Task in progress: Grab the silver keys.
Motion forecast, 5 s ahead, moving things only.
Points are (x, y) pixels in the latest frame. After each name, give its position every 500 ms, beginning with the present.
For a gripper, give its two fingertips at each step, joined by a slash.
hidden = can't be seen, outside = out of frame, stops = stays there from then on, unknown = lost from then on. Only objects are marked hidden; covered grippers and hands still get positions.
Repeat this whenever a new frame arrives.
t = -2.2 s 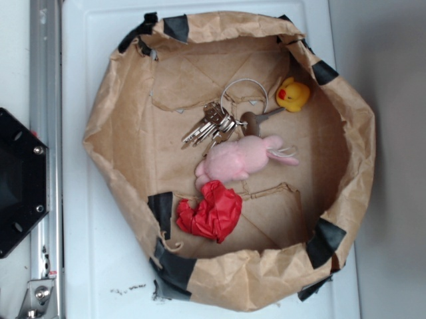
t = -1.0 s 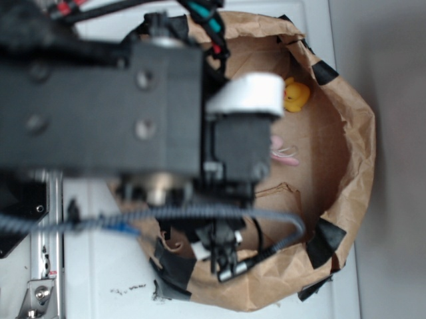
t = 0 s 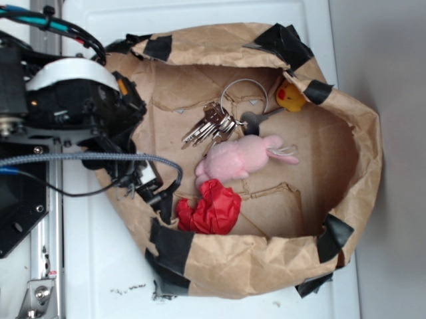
black robot gripper: (100, 106)/(126, 166) (141, 98)/(164, 159) (192, 92)/(212, 153) (187, 88)/(210, 147) (183, 85)/(208, 141) (197, 85)/(224, 138) (224, 89)/(250, 138) (227, 89)/(254, 138) (228, 83)/(252, 132) (226, 81)/(248, 128) (227, 87)/(248, 129)

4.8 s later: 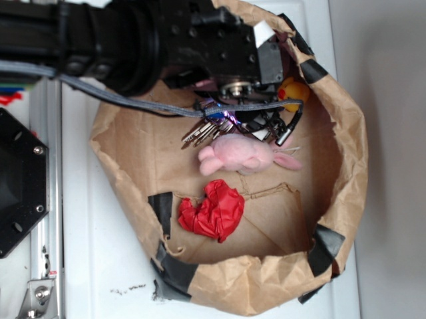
silver keys on a ring: (230, 118) (230, 119) (212, 120) (210, 120) (209, 119) (208, 115) (216, 103) (210, 119) (208, 130) (204, 130) (203, 130)
pink plush bunny: (244, 154) (247, 157) (216, 172) (214, 171) (214, 173) (213, 175) (209, 174) (209, 174) (209, 174) (212, 175) (214, 174)
black robot gripper: (224, 83)/(246, 128) (231, 93)/(252, 131) (200, 106)/(221, 138) (195, 103)/(215, 134) (194, 98)/(213, 133) (195, 95)/(212, 133) (204, 86)/(220, 118) (198, 102)/(212, 133) (195, 110)/(208, 143) (196, 107)/(212, 145) (198, 101)/(219, 143)

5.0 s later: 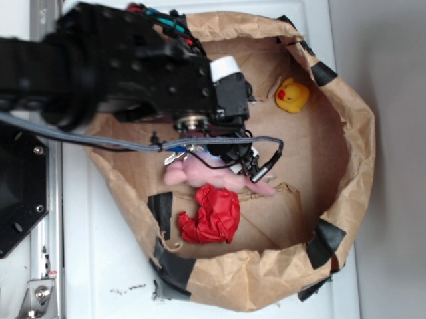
silver keys on a ring: (203, 130) (200, 129) (198, 127) (196, 125) (194, 122) (192, 118) (192, 108) (182, 111) (189, 115) hidden hidden
pink plush bunny: (214, 174) (204, 175) (203, 175) (201, 178) (198, 179) (199, 180) (200, 175) stops
crumpled red paper: (210, 215) (209, 217) (209, 218) (208, 222) (204, 232) stops
black robot gripper: (198, 101)/(219, 143) (197, 101)/(217, 139) (196, 100)/(214, 133) (203, 107)/(214, 125) (205, 110)/(213, 122) (200, 103)/(208, 115) (192, 96)/(200, 107) (182, 100)/(190, 110) (188, 116)/(196, 126) (188, 135)/(196, 145) (191, 118)/(199, 129)

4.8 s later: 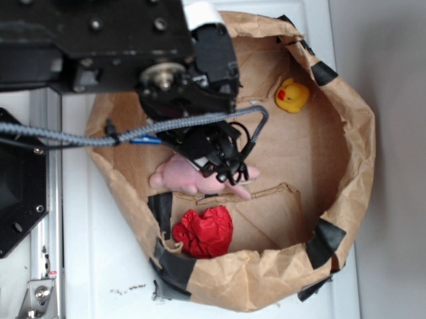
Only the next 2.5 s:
black robot gripper: (188, 120)/(196, 130) (194, 116)/(202, 127) (201, 113)/(209, 124) (195, 114)/(203, 124) (185, 118)/(193, 129) (174, 124)/(182, 135)

